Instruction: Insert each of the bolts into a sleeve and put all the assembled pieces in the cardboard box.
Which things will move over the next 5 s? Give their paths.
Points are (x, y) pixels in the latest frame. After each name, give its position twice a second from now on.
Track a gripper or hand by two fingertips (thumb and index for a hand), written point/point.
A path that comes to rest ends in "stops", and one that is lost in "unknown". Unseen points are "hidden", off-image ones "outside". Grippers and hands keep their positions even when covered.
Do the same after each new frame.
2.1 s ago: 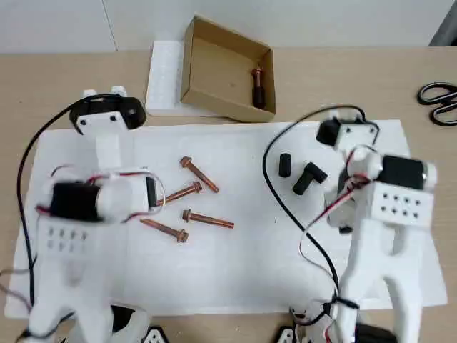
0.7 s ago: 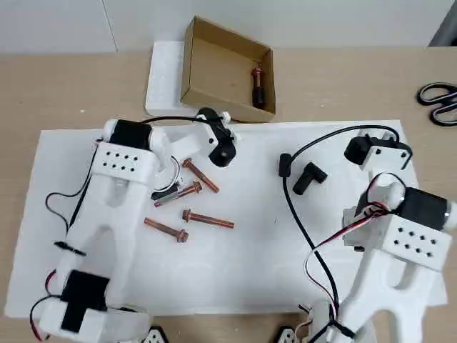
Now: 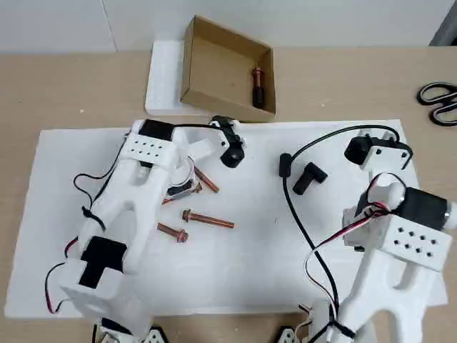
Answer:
copper bolt: (179, 194) hidden hidden (176, 186) hidden (174, 157) (161, 138) (150, 163) (150, 178) (154, 181) (174, 192)
black sleeve: (361, 241) (358, 244) (358, 244) (358, 244) (358, 244) (340, 240) (322, 228) (305, 214) (280, 219) (246, 229) (221, 232)
left gripper: (190, 197)/(179, 182) (191, 197)/(181, 181) (190, 197)/(181, 183) (188, 188)/(182, 180) (191, 165)/(186, 159) (185, 153)/(178, 149) (170, 132)/(160, 130) (157, 149)/(145, 150) (154, 160)/(141, 164) (152, 161)/(140, 167) (171, 171)/(158, 177)
right gripper: (353, 237)/(368, 241) (351, 241)/(366, 244) (351, 241)/(366, 244) (351, 241)/(366, 244) (351, 241)/(366, 244) (332, 237)/(347, 239) (315, 228)/(330, 227) (297, 218)/(314, 214) (271, 224)/(289, 217) (237, 233)/(254, 224) (212, 235)/(229, 226)

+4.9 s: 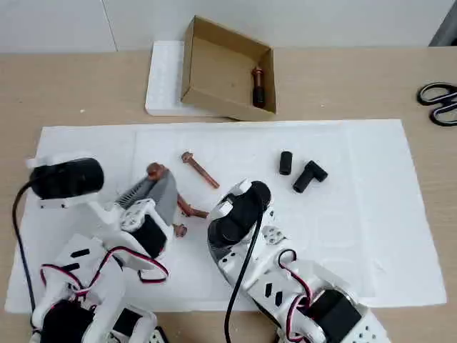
copper bolt: (171, 191) (184, 196) (190, 198) (190, 201) (196, 207) (201, 218) (203, 223) (209, 222) (213, 222) (213, 222) (219, 217)
black sleeve: (223, 232) (213, 232) (212, 232) (211, 232) (211, 232) (209, 232) (208, 232) (212, 229) (215, 228) (216, 228) (221, 222)
left gripper: (169, 170)/(156, 177) (183, 174)/(169, 180) (189, 177)/(176, 183) (189, 179)/(176, 185) (197, 187)/(183, 192) (202, 201)/(189, 204) (205, 208)/(192, 210) (212, 213)/(195, 210) (216, 216)/(197, 207) (204, 202)/(196, 199) (164, 165)/(158, 164)
right gripper: (214, 235)/(231, 226) (204, 235)/(221, 226) (203, 235)/(220, 226) (202, 235)/(219, 226) (202, 235)/(219, 226) (200, 235)/(217, 226) (200, 235)/(216, 226) (204, 233)/(220, 223) (207, 231)/(223, 222) (207, 232)/(224, 222) (211, 223)/(229, 215)
hand on the right: outside outside outside outside outside outside outside outside outside (412, 111)/(420, 95) (294, 98)/(304, 86)

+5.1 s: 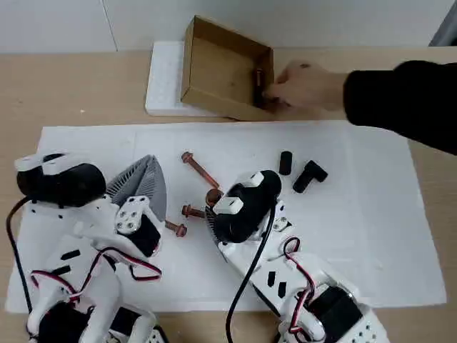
copper bolt: (221, 215) (224, 212) (227, 210) (227, 206) hidden (234, 89) (230, 85) (224, 79) (220, 75) hidden (226, 89)
black sleeve: (223, 221) (226, 218) (229, 215) (229, 211) hidden (235, 93) (230, 89) (225, 84) (221, 80) hidden (226, 94)
cardboard box: (228, 70) (217, 75) (207, 80) (202, 83) stops
copper bolt with black sleeve: (258, 87) (248, 87) (239, 86) (236, 85) (238, 85) hidden hidden hidden hidden hidden (239, 84)
left gripper: (155, 156)/(149, 156) (137, 161)/(130, 161) (118, 166)/(112, 167) (116, 179)/(109, 180) (130, 197)/(123, 198) (132, 201)/(125, 201) (132, 201)/(125, 201) (132, 201)/(125, 201) (132, 201)/(125, 201) (132, 201)/(125, 201) (130, 196)/(122, 196)
right gripper: (212, 221)/(230, 213) (215, 218)/(233, 210) (218, 214)/(235, 207) (218, 210)/(236, 203) (225, 172)/(242, 165) (226, 109)/(243, 104) (222, 91)/(238, 87) (217, 86)/(232, 82) (213, 81)/(230, 77) (216, 80)/(239, 75) (256, 94)/(278, 91)
hand on the right: (264, 94)/(276, 84) (254, 93)/(265, 84) (244, 91)/(255, 84) (289, 75)/(303, 58) outside outside outside outside outside outside outside

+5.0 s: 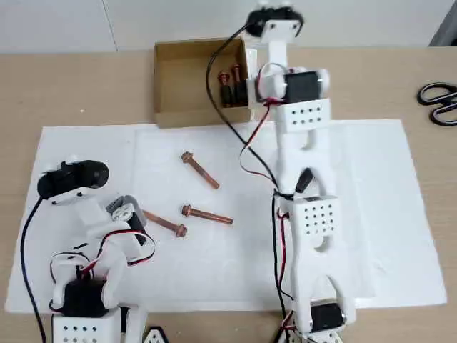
black sleeve: hidden (286, 163) (286, 163) (286, 163) (286, 163) (288, 163) (289, 158) (291, 148) (296, 149) (317, 191) (330, 219)
left gripper: (130, 196)/(122, 196) (131, 199)/(124, 199) (131, 201)/(124, 201) (131, 202)/(124, 202) (131, 203)/(124, 203) (131, 204)/(124, 204) (126, 199)/(119, 199) (117, 190)/(111, 190) (111, 178)/(104, 178) (112, 150)/(103, 150) (136, 139)/(122, 142)
right gripper: (256, 94)/(278, 91) (266, 139)/(292, 137) (270, 158)/(297, 157) (270, 160)/(296, 159) (270, 162)/(296, 162) (277, 162)/(296, 162) (282, 156)/(297, 156) (283, 146)/(298, 146) (288, 146)/(304, 146) (309, 187)/(325, 188) (322, 215)/(338, 216)

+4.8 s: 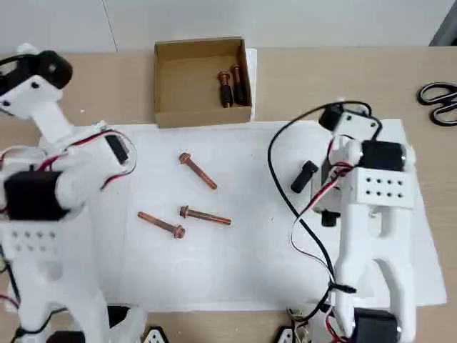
copper bolt: (198, 171) (198, 171) (198, 171) (198, 171) (198, 171) (199, 170) (200, 170) (200, 172) (198, 145) (185, 150) (171, 154)
black sleeve: (329, 217) (330, 224) (331, 227) (331, 227) (331, 227) (331, 227) (331, 227) (331, 227) (331, 227) (323, 223) (316, 220)
left gripper: (113, 134)/(103, 133) (171, 146)/(150, 156) (198, 154)/(173, 167) (204, 158)/(179, 170) (211, 162)/(186, 173) (211, 159)/(187, 170) (207, 158)/(189, 168) (201, 163)/(192, 169) (199, 135)/(191, 140) (184, 136)/(175, 141) (169, 137)/(159, 141)
right gripper: (321, 212)/(338, 214) (322, 218)/(339, 220) (323, 221)/(339, 222) (323, 221)/(339, 222) (323, 221)/(339, 222) (323, 221)/(339, 222) (323, 221)/(339, 222) (323, 221)/(339, 222) (323, 221)/(339, 222) (315, 221)/(332, 221) (306, 221)/(325, 220)

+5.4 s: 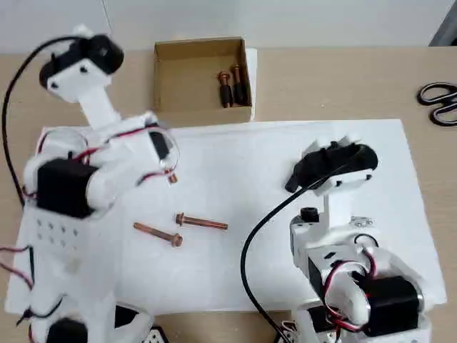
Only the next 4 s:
copper bolt: (161, 158) (158, 174) (162, 178) (172, 181) (192, 192) (199, 197) (201, 201) (208, 219) (209, 226)
black sleeve: (310, 218) (288, 219) (252, 222) (235, 225) (229, 225) (220, 230) (218, 230) hidden hidden
left gripper: (157, 137)/(146, 141) (159, 154)/(146, 159) (162, 161)/(149, 168) (173, 165)/(159, 171) (194, 175)/(181, 181) (201, 180)/(187, 185) (204, 185)/(190, 190) (215, 205)/(199, 208) (215, 211)/(199, 213)
right gripper: (300, 222)/(319, 219) (279, 223)/(297, 219) (243, 226)/(261, 218) (226, 229)/(244, 221) (221, 230)/(237, 221) (211, 233)/(227, 223) (209, 234)/(226, 222) (209, 233)/(225, 220) (206, 234)/(222, 221)

